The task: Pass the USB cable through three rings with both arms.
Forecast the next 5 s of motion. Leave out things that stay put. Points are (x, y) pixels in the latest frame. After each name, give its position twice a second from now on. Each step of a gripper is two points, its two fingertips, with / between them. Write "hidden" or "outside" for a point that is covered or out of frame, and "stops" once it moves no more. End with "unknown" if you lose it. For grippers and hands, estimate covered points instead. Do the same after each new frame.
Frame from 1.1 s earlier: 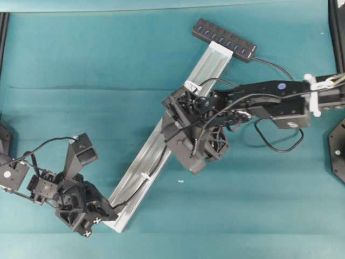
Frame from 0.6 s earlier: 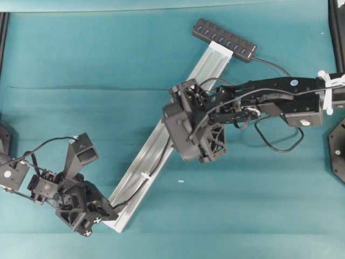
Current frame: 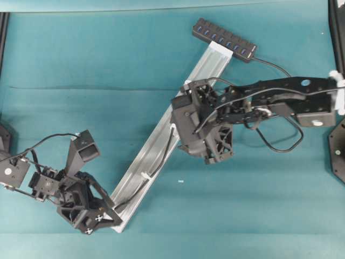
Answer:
robot's left gripper: (114, 203)/(124, 224) (116, 195)/(124, 218) (114, 163)/(117, 192) (113, 136)/(115, 168) (99, 112)/(97, 148) (76, 85)/(73, 123) (64, 75)/(62, 117) (64, 76)/(62, 117) (65, 79)/(63, 120) (65, 80)/(62, 121) (54, 78)/(51, 120)
robot's right gripper: (181, 150)/(170, 117) (180, 149)/(173, 115) (188, 143)/(182, 107) (212, 127)/(211, 87) (242, 114)/(245, 76) (267, 109)/(272, 73) (286, 114)/(289, 77) (299, 104)/(302, 66) (298, 105)/(301, 67) stops

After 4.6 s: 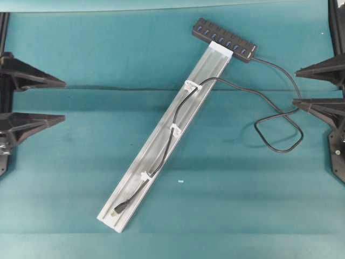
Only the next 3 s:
robot's left gripper: (63, 81)/(60, 122) (55, 79)/(51, 120) (54, 80)/(51, 121) (53, 80)/(50, 121) (53, 80)/(49, 121) (53, 80)/(49, 121) (55, 82)/(52, 123)

